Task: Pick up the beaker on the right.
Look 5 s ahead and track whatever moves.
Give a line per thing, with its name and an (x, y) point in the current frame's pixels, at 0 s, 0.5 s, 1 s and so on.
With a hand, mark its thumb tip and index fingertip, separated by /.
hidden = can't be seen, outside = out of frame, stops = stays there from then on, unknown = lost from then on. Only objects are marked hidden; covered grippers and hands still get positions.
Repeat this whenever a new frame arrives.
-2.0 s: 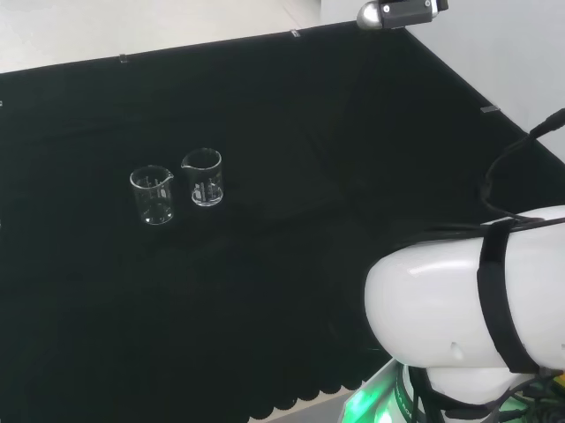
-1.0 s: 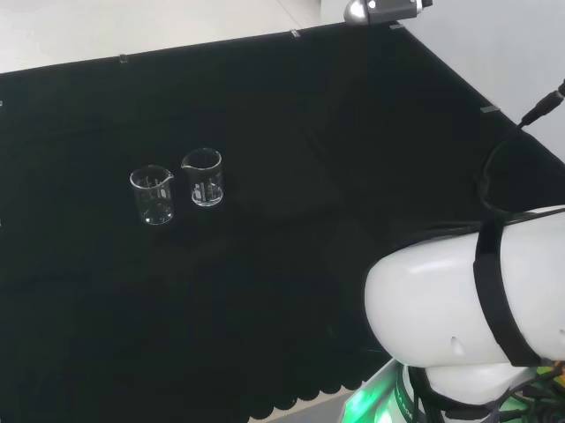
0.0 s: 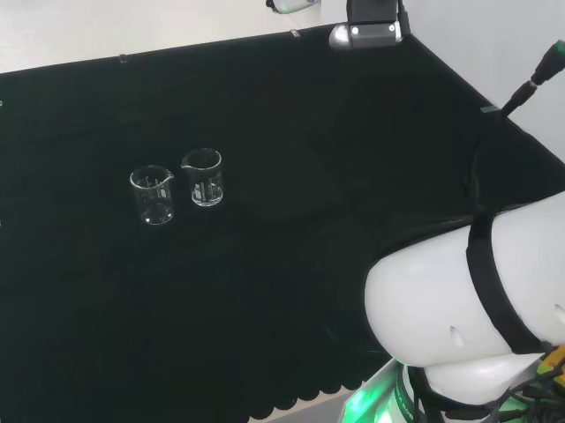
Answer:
five-fingered robot hand: outside outside outside (249, 78)/(257, 51) (245, 98)/(251, 68) (240, 118)/(245, 85) (237, 130)/(239, 97) (233, 142)/(233, 109) (232, 150)/(230, 118) (230, 154)/(227, 121) (226, 158)/(222, 126)

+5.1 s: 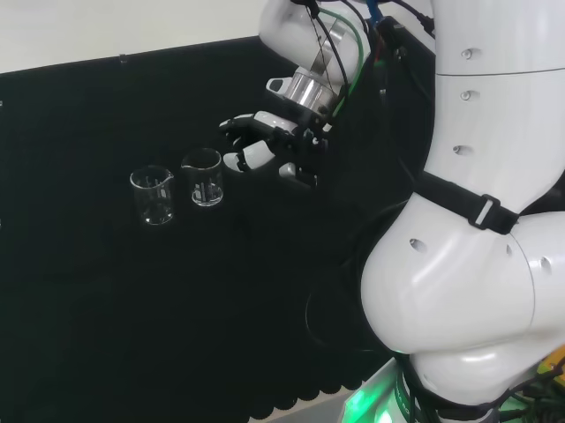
five-fingered robot hand: (225, 159)/(221, 127) (222, 163)/(216, 133) (221, 165)/(214, 134) (219, 167)/(211, 135) (216, 169)/(206, 135) (214, 171)/(201, 137) (212, 175)/(198, 140) (211, 178)/(196, 143) (209, 180)/(194, 145) (208, 181)/(192, 147) (207, 182)/(191, 149)

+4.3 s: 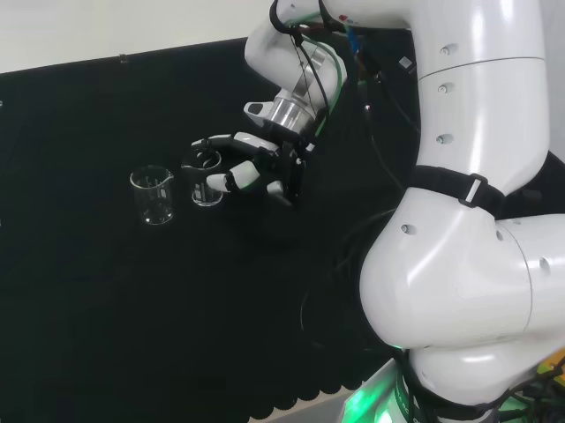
five-fingered robot hand: (208, 181)/(192, 146) (207, 182)/(192, 148) (206, 183)/(191, 151) (204, 184)/(189, 152) (203, 183)/(189, 152) (201, 182)/(187, 149) (197, 182)/(183, 150) (197, 182)/(189, 156) (197, 183)/(192, 160) stops

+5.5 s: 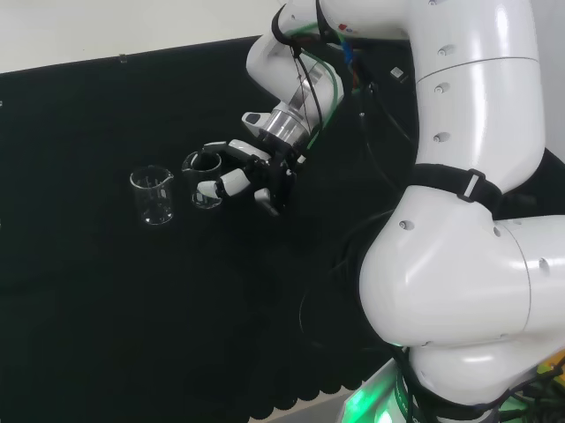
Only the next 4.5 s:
clear glass beaker: (204, 180) (204, 180) (204, 183) (205, 180) (206, 172) (206, 167) (209, 163) (209, 162) (208, 159) (210, 155)
five-fingered robot hand: (199, 186)/(194, 163) (195, 187)/(191, 163) (193, 187)/(192, 166) (193, 183)/(194, 164) (194, 175)/(195, 155) (195, 171)/(195, 150) (196, 168)/(197, 145) (197, 168)/(196, 144) (196, 166)/(195, 142) (198, 162)/(197, 137)

